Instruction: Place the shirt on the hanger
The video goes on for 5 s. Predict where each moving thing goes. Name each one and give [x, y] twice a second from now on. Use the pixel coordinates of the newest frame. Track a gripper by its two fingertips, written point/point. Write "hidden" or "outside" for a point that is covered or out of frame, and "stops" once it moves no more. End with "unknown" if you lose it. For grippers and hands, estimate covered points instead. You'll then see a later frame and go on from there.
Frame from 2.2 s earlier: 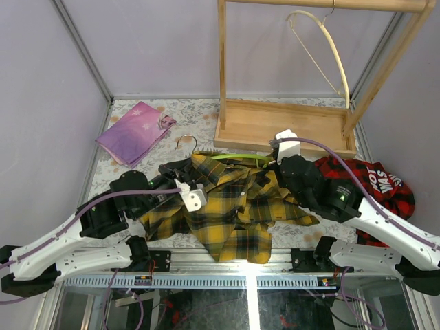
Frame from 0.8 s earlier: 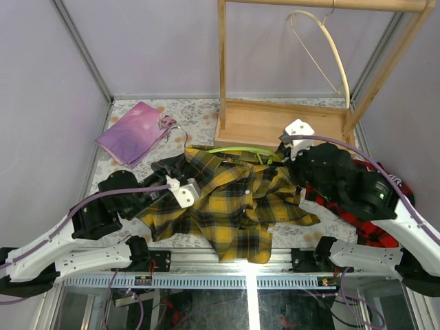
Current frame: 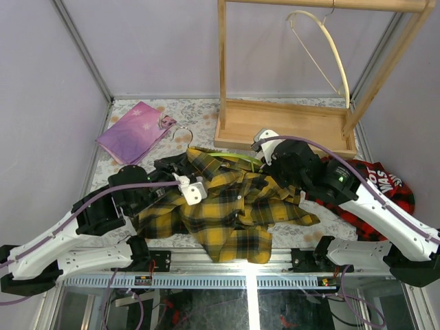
yellow plaid shirt: [230, 201] [233, 209] [234, 210] [233, 211] [232, 211] [231, 210] [229, 206] [225, 195] [232, 159] [243, 123] [247, 119]
green hanger: [206, 166] [208, 188] [207, 191] [209, 195] [211, 199] [212, 199] [215, 194] [223, 179] [241, 140] [252, 102] [252, 99]
robot's left gripper: [194, 156]/[195, 158] [202, 179]/[202, 180] [196, 179]/[196, 181] [200, 185]/[200, 186] [204, 188]/[204, 190] [210, 190]/[210, 191] [215, 176]/[214, 194] [209, 163]/[216, 193] [199, 152]/[221, 177] [226, 160]/[246, 169] [240, 159]/[252, 161]
robot's right gripper: [272, 170]/[272, 170] [276, 155]/[289, 150] [280, 172]/[298, 169] [236, 194]/[245, 182] [223, 202]/[226, 196] [218, 203]/[219, 201] [222, 195]/[223, 193] [235, 183]/[236, 182] [255, 151]/[256, 150] [265, 117]/[267, 116] [265, 115]/[267, 115]

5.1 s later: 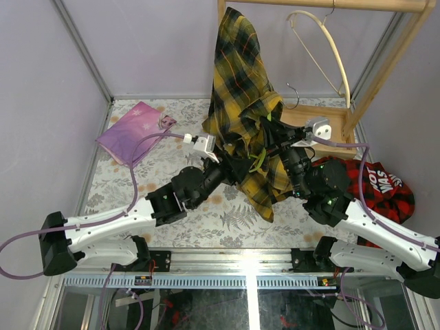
yellow plaid shirt: [247, 118] [247, 120] [243, 125] [240, 131] [240, 143] [239, 155] [240, 160] [243, 162] stops
green hanger: [252, 98] [252, 100] [249, 107] [248, 116] [252, 139] [256, 162] [260, 170] [265, 174] [267, 177] stops
robot's left gripper: [243, 157]/[252, 159] [241, 159]/[243, 159] [244, 164]/[245, 164] [244, 174]/[245, 174] [248, 187]/[248, 187] [244, 215]/[244, 215] [248, 223]/[248, 223] stops
robot's right gripper: [264, 116]/[266, 115] [263, 116]/[265, 116] [261, 119]/[263, 118] [257, 122]/[259, 122] [257, 129]/[259, 129] [264, 170]/[265, 170] [260, 181]/[269, 181] [270, 185]/[281, 186] [284, 199]/[294, 202] [278, 191]/[284, 194] [279, 189]/[282, 190]

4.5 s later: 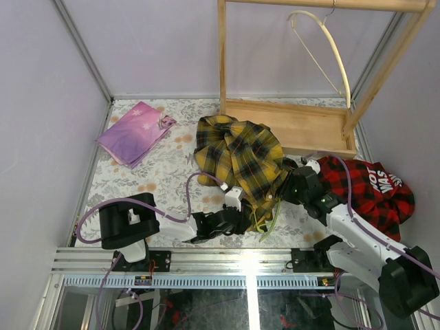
yellow plaid shirt: [244, 163] [244, 163] [244, 163] [241, 162] [241, 162] [242, 163] [242, 163] [246, 157] [251, 148] [252, 151] [252, 154]
green hanger: [267, 177] [267, 177] [267, 177] [265, 176] [265, 174] [268, 172] [271, 169] [276, 161] [284, 147] [285, 150] [284, 153]
robot's left gripper: [249, 223]/[250, 223] [249, 223]/[250, 223] [249, 223]/[250, 223] [249, 223]/[250, 223] [249, 223]/[250, 223] [246, 225]/[247, 225] [250, 221]/[250, 221] [253, 223]/[253, 223] [274, 207]/[275, 208] [278, 213]/[279, 213] [280, 216]/[281, 216]
robot's right gripper: [277, 191]/[284, 193] [279, 189]/[283, 190] [275, 188]/[279, 190] [269, 185]/[273, 185] [264, 185]/[266, 185] [270, 176]/[272, 176] [272, 165]/[274, 165] [275, 167]/[276, 167] [292, 142]/[294, 142] [293, 145]/[295, 146] [291, 146]/[293, 147]

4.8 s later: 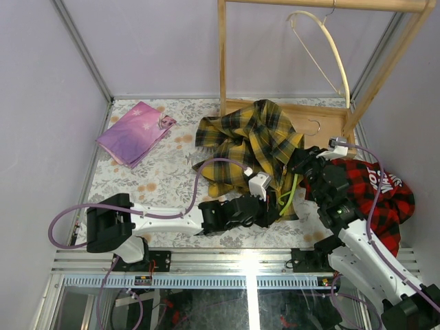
yellow plaid shirt: [252, 153] [251, 156] [250, 157] [253, 142] [257, 134] [258, 134] [256, 143] [256, 150] [251, 161] [247, 173] [243, 183]
green hanger: [285, 152] [284, 154] [283, 153] [285, 139] [290, 130] [290, 128] [282, 133] [275, 131] [259, 149] [247, 163] [240, 172]
robot's left gripper: [280, 215]/[280, 215] [281, 220]/[281, 220] [285, 219]/[285, 219] [284, 212]/[285, 212] [298, 206]/[298, 206] [289, 179]/[289, 179] [281, 153]/[281, 153] [251, 143]/[268, 147] [197, 130]/[219, 155] [205, 147]/[216, 175] [214, 168]/[216, 182]
robot's right gripper: [292, 146]/[294, 147] [289, 148]/[291, 149] [290, 146]/[292, 146] [294, 136]/[296, 136] [302, 129]/[304, 129] [299, 132]/[301, 132] [291, 136]/[293, 135] [283, 133]/[285, 133] [266, 142]/[268, 140] [250, 166]/[251, 163] [249, 173]/[249, 170]

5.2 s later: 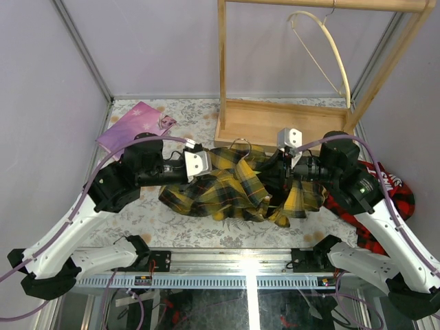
yellow plaid shirt: [242, 186] [233, 187] [233, 187] [232, 187] [231, 187] [231, 187] [244, 184] [260, 180] [265, 180] [263, 181] [257, 179]
green hanger: [239, 175] [229, 179] [227, 177] [228, 175] [230, 173] [231, 169] [245, 162] [263, 159] [272, 161] [278, 166] [275, 168]
robot's left gripper: [217, 176]/[217, 177] [207, 182]/[207, 184] [209, 175]/[209, 177] [213, 172]/[213, 174] [214, 169]/[214, 171] [212, 166]/[213, 169] [193, 152]/[211, 179] [188, 149]/[210, 170] [206, 144]/[210, 147] [193, 128]/[193, 129] [188, 116]/[188, 116]
robot's right gripper: [250, 177]/[250, 173] [268, 179]/[276, 160] [240, 155]/[247, 145] [234, 149]/[239, 145] [229, 146]/[232, 145] [230, 132]/[231, 132] [241, 121]/[241, 121] [259, 116]/[259, 116] [259, 124]/[259, 124] [282, 136]/[282, 136] [286, 147]/[286, 147]

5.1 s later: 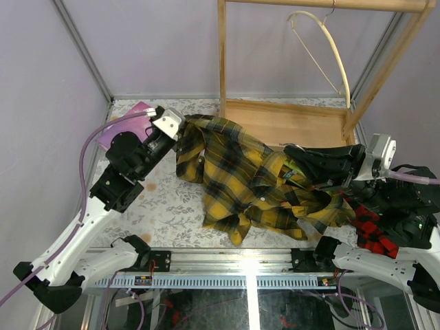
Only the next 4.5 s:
yellow plaid shirt: [256, 179] [255, 178] [258, 181] [260, 181] [259, 183] [259, 182] [258, 181] [257, 175] [254, 162] [250, 148]
green hanger: [275, 168] [272, 163] [270, 155] [263, 150] [259, 155] [259, 152] [260, 148] [260, 139] [258, 120] [255, 101]
robot's left gripper: [189, 115]/[189, 115] [177, 113]/[197, 128] [186, 141]/[201, 158] [248, 176]/[255, 199] [259, 171]/[267, 186] [270, 188]/[271, 190] [258, 170]/[259, 170] [243, 186]/[243, 186] [228, 170]/[229, 170] [224, 134]/[224, 134]
robot's right gripper: [287, 147]/[287, 147] [289, 131]/[289, 131] [257, 110]/[257, 110] [251, 105]/[251, 105] [245, 114]/[245, 114] [245, 115]/[245, 115] [252, 118]/[252, 118] [252, 111]/[252, 111] [253, 91]/[253, 91] [258, 61]/[258, 61]

